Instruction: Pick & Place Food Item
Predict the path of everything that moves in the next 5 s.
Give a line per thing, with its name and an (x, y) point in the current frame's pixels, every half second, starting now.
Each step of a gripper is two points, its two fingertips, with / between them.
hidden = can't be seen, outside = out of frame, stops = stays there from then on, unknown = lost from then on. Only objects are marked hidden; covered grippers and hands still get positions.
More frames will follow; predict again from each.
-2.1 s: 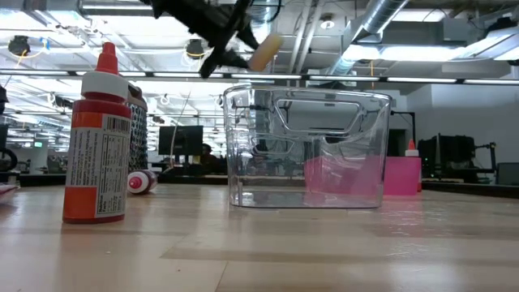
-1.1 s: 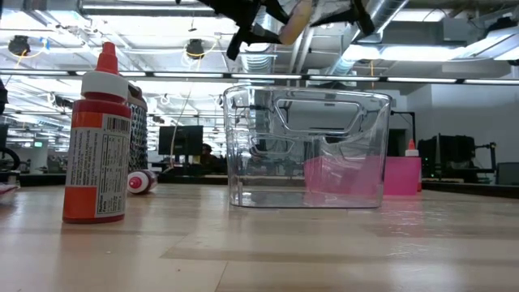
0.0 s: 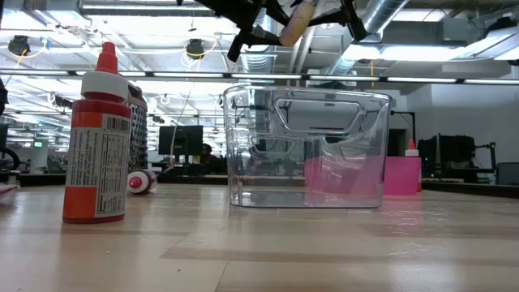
wrapped yellow snack cake: (298, 23) (297, 24) (295, 24) (312, 22) hidden hidden hidden hidden hidden hidden hidden
robot's left gripper: (289, 43)/(297, 31) (289, 40)/(297, 26) (268, 27)/(278, 9) (236, 16)/outside (225, 10)/outside (226, 11)/outside (231, 10)/outside (234, 5)/outside (233, 3)/outside outside outside
robot's right gripper: (294, 10)/(301, 26) (294, 12)/(300, 24) (295, 13)/(301, 25) (312, 10)/(319, 23) outside outside outside outside outside outside outside

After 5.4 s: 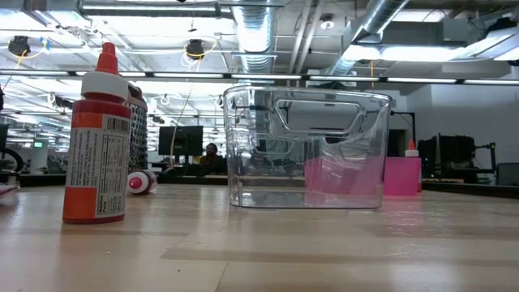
robot's left gripper: outside outside outside outside outside outside outside outside outside (139, 47)/(126, 19) outside

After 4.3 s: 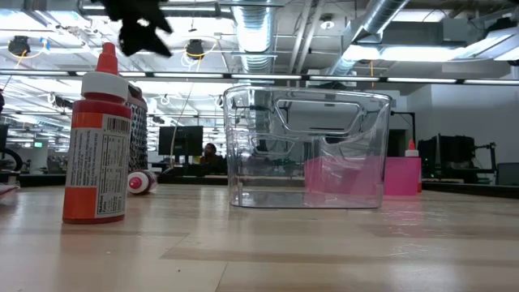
red popcorn packet: (3, 192) (3, 192) (3, 192) (3, 192) (3, 192) (3, 189) (4, 178) (8, 158) (20, 118) (51, 67) (69, 36)
red squeeze bottle with barcode label: (99, 142) (99, 142) (99, 142) (99, 142) (99, 142) (99, 142) (99, 142) (99, 142) (118, 144) stops
robot's left gripper: (170, 56)/(170, 34) (9, 71)/outside (6, 153)/(10, 125) outside/(0, 169) outside outside outside outside (0, 20)/(0, 20) outside outside

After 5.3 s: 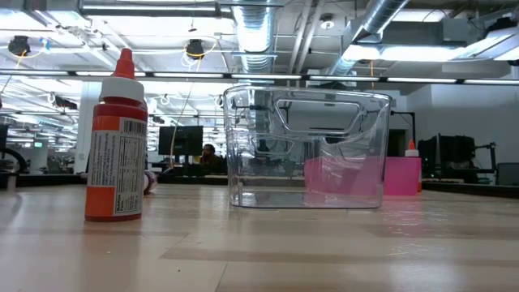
red popcorn packet: hidden hidden hidden hidden hidden hidden hidden hidden (321, 41) (336, 98) (345, 140)
robot's right gripper: outside outside outside outside outside outside outside outside (303, 62)/(303, 62) (330, 107)/(330, 107) (332, 135)/(333, 136)

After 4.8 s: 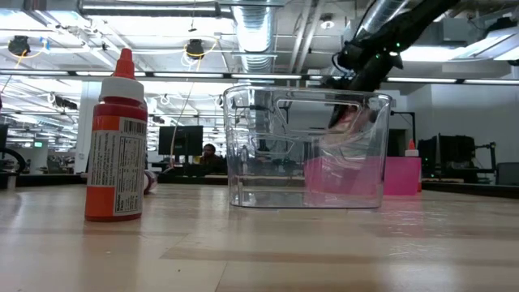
red popcorn packet: (345, 132) (345, 151) (344, 165) stops
robot's right gripper: (330, 126)/(331, 126) (333, 142)/(334, 143) (327, 138)/(332, 142) (346, 103)/(352, 107) (392, 110)/(406, 113) (397, 133)/(415, 134) (399, 140)/(416, 140) (399, 140)/(415, 141) (403, 141)/(414, 141) stops

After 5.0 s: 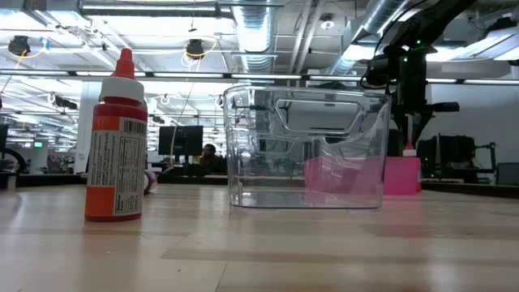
red squeeze bottle with white collar: (411, 168) (411, 168) (411, 168) (411, 168) (411, 168) (411, 168) (411, 168) (403, 140) (383, 93) (331, 83) (309, 113)
robot's right gripper: (406, 143)/(411, 143) (410, 146)/(412, 146) (403, 147)/(413, 146) (406, 147)/(421, 145) (402, 146)/(413, 145) (408, 146)/(413, 145) (409, 145)/(410, 145) (417, 116)/(417, 116) (408, 67)/(408, 67) (335, 44)/(335, 44) (317, 87)/(317, 87)

